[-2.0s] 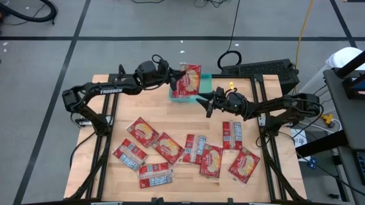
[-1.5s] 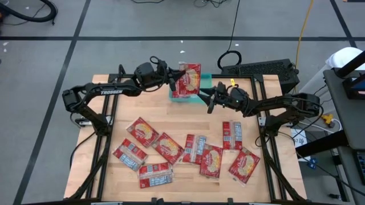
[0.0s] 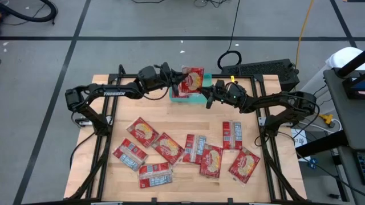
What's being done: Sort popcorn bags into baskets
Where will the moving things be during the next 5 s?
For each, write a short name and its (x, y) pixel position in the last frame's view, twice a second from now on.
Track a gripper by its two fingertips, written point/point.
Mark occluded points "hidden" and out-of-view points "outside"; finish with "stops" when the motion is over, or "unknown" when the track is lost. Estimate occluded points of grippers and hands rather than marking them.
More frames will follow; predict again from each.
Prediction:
red popcorn bag: (192, 80) (196, 79) (201, 79) (198, 76) (197, 77) (197, 79) (198, 81) (201, 81) (205, 81) (201, 84) (201, 86)
robot's left gripper: (188, 75)/(188, 76) (174, 66)/(181, 72) (173, 72)/(179, 78) (175, 79)/(179, 85) (179, 90)/(182, 96) (174, 80)/(178, 86) (174, 85)/(177, 91) (166, 80)/(168, 86) (165, 81)/(168, 87) (163, 77)/(166, 83) (163, 76)/(166, 82)
robot's right gripper: (198, 87)/(198, 87) (204, 83)/(204, 83) (206, 87)/(206, 87) (204, 84)/(204, 84) (203, 85)/(203, 85) (203, 85)/(203, 85) (200, 83)/(200, 83) (207, 81)/(207, 81) (209, 85)/(209, 85) (204, 88)/(204, 88) (203, 90)/(203, 90)

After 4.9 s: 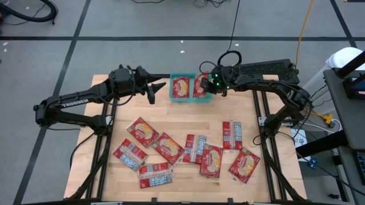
red popcorn bag: (143, 132) (143, 132) (143, 132) (143, 132) (143, 132) (143, 132) (143, 132) (143, 132) (143, 131) (145, 128) (153, 118)
robot's left gripper: (163, 77)/(166, 83) (162, 75)/(165, 80) (161, 74)/(165, 79) (160, 75)/(163, 80) (141, 107)/(147, 108) (140, 119)/(146, 116) (145, 133)/(153, 128) (145, 145)/(154, 140) (141, 146)/(148, 143) (143, 144)/(144, 144) (148, 132)/(148, 132)
robot's right gripper: (204, 90)/(204, 90) (203, 91)/(204, 91) (203, 89)/(206, 90) (208, 80)/(211, 81) (213, 84)/(215, 83) (220, 87)/(222, 85) (221, 92)/(222, 89) (220, 96)/(222, 94) (221, 98)/(222, 97) (224, 100)/(224, 98) (224, 100)/(225, 98)

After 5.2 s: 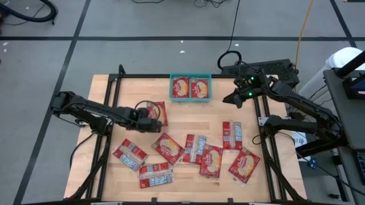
red popcorn bag: (157, 114) (171, 88) (178, 75) (181, 76) (180, 82) (180, 85) stops
robot's left gripper: (151, 126)/(151, 126) (163, 102)/(163, 102) (169, 82)/(169, 82) (174, 91)/(174, 91) (172, 93)/(172, 93) (170, 92)/(170, 92) (170, 93)/(170, 93) (177, 84)/(177, 84) (183, 82)/(184, 82) (183, 104)/(183, 104) (182, 114)/(182, 114)
robot's right gripper: (223, 101)/(224, 99) (220, 95)/(221, 94) (221, 87)/(223, 87) (224, 86)/(225, 86) (224, 87)/(225, 86) (224, 87)/(225, 86) (224, 87)/(225, 86) (223, 86)/(225, 86) (221, 87)/(223, 87) (234, 110)/(237, 110) (239, 124)/(243, 122)

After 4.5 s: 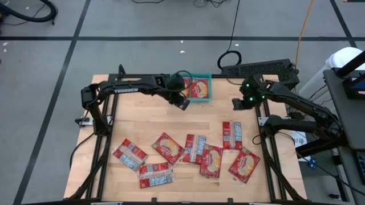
red popcorn bag: (232, 136) (231, 136) (230, 137) (229, 137) (226, 135) (226, 134) (226, 134) (226, 134) (226, 134) (224, 134) (217, 137)
robot's left gripper: (183, 104)/(183, 104) (182, 114)/(182, 114) (182, 117)/(182, 117) (182, 117)/(182, 117) (180, 114)/(181, 114) (172, 106)/(173, 107) (172, 106)/(173, 107) (174, 112)/(175, 113) (174, 126)/(175, 127) (174, 127)/(175, 128) (182, 125)/(183, 126)
robot's right gripper: (234, 110)/(237, 110) (239, 124)/(243, 122) (233, 125)/(240, 124) (233, 123)/(234, 123) (220, 116)/(220, 116) (228, 128)/(230, 128) (232, 135)/(237, 132) (232, 135)/(237, 131) (236, 135)/(241, 130) (240, 135)/(241, 133) (229, 134)/(229, 134)

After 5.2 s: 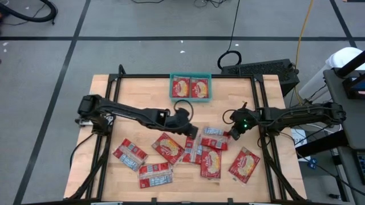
red popcorn bag: (214, 139) (211, 132) (208, 121) (204, 116) (203, 110) (206, 96) (195, 83) (189, 82) (191, 83) (190, 83) (194, 71)
robot's left gripper: (193, 128)/(196, 129) (195, 122)/(203, 124) (189, 104)/(196, 106) (195, 105)/(199, 107) (198, 103)/(198, 104) (202, 90)/(203, 92) (193, 82)/(194, 84) (192, 86)/(192, 87) (191, 88)/(191, 90) (193, 90)/(193, 92) (183, 81)/(189, 90)
robot's right gripper: (227, 134)/(227, 134) (223, 129)/(223, 129) (224, 114)/(224, 114) (219, 109)/(219, 109) (219, 108)/(219, 107) (222, 99)/(223, 102) (221, 86)/(221, 93) (202, 75)/(201, 83) (192, 80)/(191, 86) (192, 82)/(192, 83) (200, 67)/(200, 67)

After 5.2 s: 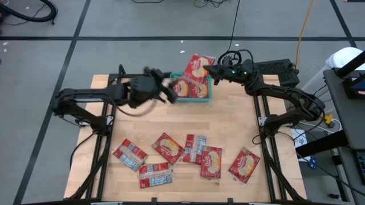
red popcorn bag: (198, 68) (200, 80) (201, 86) (202, 87) (201, 81) (200, 78) (202, 71) (196, 72) (198, 78) (200, 84) (200, 84)
robot's left gripper: (172, 72)/(178, 78) (171, 77)/(174, 78) (194, 90)/(198, 90) (202, 93)/(203, 93) (201, 85)/(201, 85) (198, 83)/(199, 83) (182, 75)/(188, 74) (179, 75)/(183, 75) (177, 79)/(182, 79) stops
robot's right gripper: (204, 67)/(204, 67) (206, 78)/(206, 78) (205, 85)/(205, 85) (206, 84)/(206, 84) (206, 81)/(206, 82) (206, 79)/(206, 79) (210, 70)/(210, 70) (201, 74)/(201, 74) (205, 78)/(205, 78) (204, 83)/(204, 83) (204, 83)/(204, 83)

